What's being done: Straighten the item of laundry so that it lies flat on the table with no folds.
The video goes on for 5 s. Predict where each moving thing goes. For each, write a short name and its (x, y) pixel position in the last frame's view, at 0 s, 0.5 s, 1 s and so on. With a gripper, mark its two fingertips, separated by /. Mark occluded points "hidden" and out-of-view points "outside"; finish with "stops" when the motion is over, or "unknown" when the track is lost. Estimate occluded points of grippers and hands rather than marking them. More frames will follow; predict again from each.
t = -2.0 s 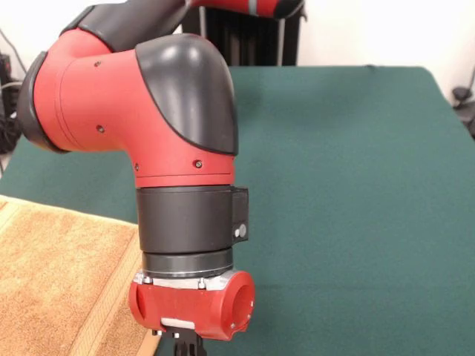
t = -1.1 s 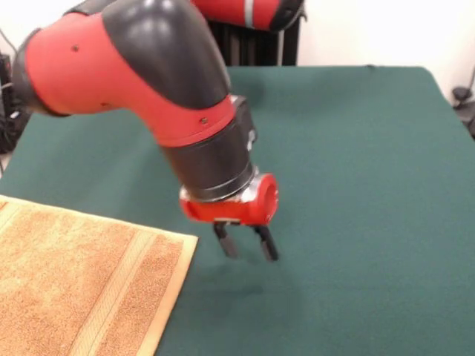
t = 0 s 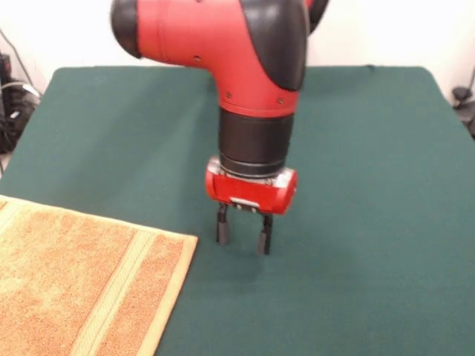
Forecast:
gripper: (262, 253)/(232, 245) (227, 211)/(197, 203) (222, 201)/(191, 196) (255, 208)/(226, 204) (272, 214)/(244, 212) (260, 251)/(226, 255) (240, 268)/(204, 277) (250, 254)/(216, 262) (218, 235)/(187, 240) (182, 209)/(154, 209) (196, 219)/(167, 220)

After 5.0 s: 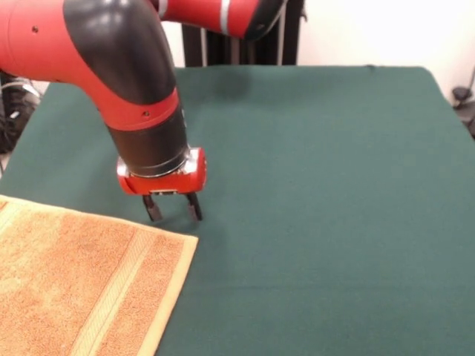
gripper: (196, 219)/(167, 220) (194, 223)/(165, 224) (194, 225)/(166, 226) (214, 224)/(184, 225) (257, 213)/(222, 216) (215, 281)/(174, 282) (207, 320)/(168, 320) (221, 324)/(185, 324) (212, 321)/(177, 321) (206, 310)/(169, 310) (197, 315)/(158, 314)

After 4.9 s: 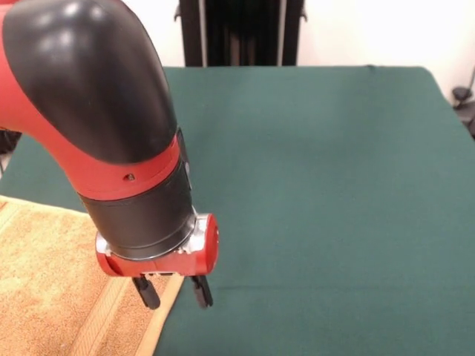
gripper: (202, 305)/(165, 304) (188, 338)/(148, 336) (183, 353)/(146, 350) (178, 353)/(141, 349) (163, 353)/(129, 349) outside outside outside outside outside outside

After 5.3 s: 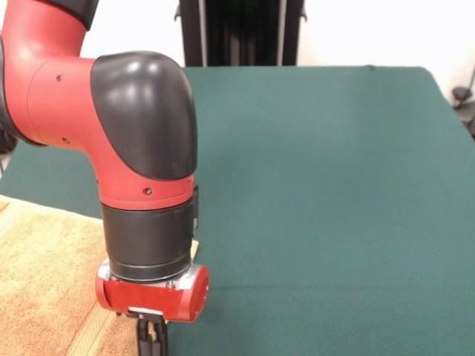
gripper: outside outside outside (224, 340)/(224, 340) (229, 341)/(200, 333) (215, 343)/(188, 334) (100, 348)/(88, 334) outside outside outside outside

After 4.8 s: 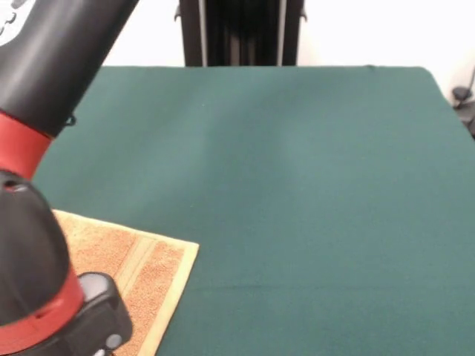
gripper: outside outside outside outside/(216, 343) (43, 350)/(29, 329) outside outside outside outside outside outside

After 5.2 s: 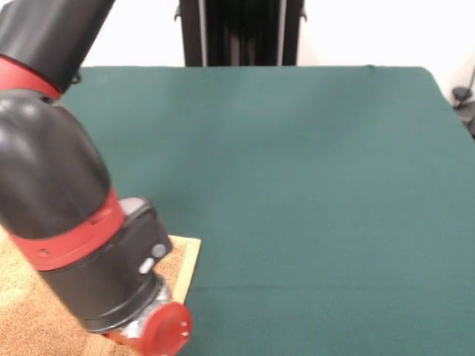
orange towel: (91, 288) (91, 288) (91, 288) (91, 288) (89, 288) (85, 288) (85, 289) (84, 289) (83, 290) (82, 292) (80, 294)
gripper: outside outside outside (88, 343)/(88, 343) outside outside outside outside outside outside outside

